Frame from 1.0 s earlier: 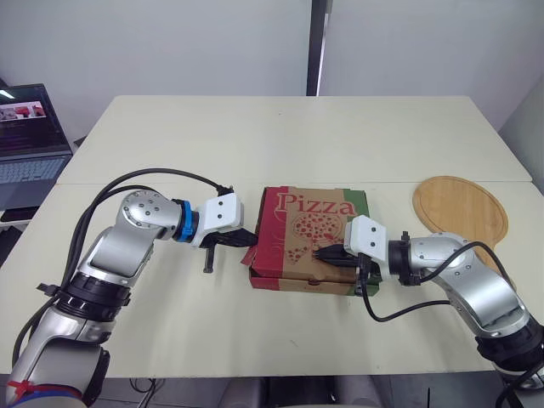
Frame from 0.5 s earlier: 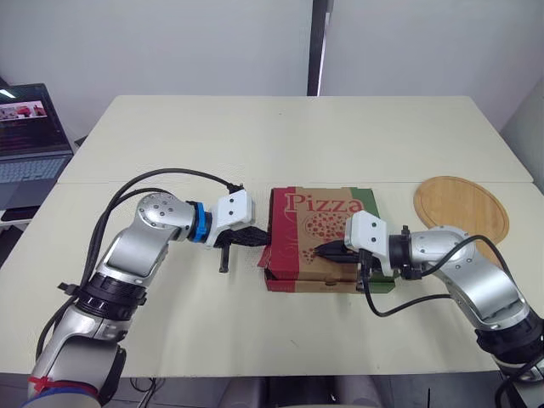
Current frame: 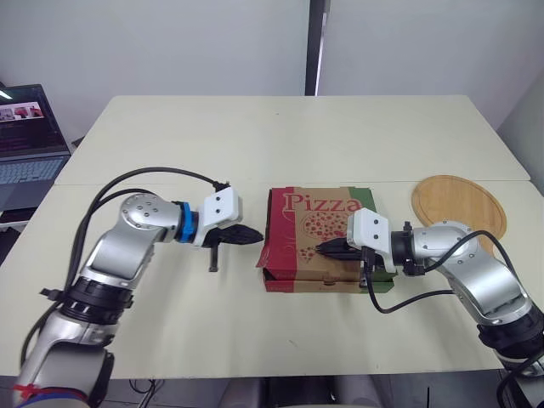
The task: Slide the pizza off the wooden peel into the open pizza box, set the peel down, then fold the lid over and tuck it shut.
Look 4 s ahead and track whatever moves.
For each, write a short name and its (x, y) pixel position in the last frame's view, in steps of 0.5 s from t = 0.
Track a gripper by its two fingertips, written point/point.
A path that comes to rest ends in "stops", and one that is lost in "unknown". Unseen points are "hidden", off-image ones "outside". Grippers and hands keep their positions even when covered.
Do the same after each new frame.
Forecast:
left gripper: (264, 236)/(264, 239) (266, 250)/(265, 253) (269, 256)/(268, 259) (275, 250)/(274, 254) (269, 246)/(268, 249) (286, 252)/(286, 256) (282, 252)/(282, 255) (212, 252)/(211, 255) (156, 252)/(155, 254)
right gripper: (315, 247)/(316, 250) (316, 247)/(317, 250) (318, 247)/(318, 251) (319, 249)/(319, 253) (319, 251)/(320, 254) (320, 252)/(320, 256) (322, 254)/(322, 257) (375, 243)/(376, 246) (418, 235)/(419, 237)

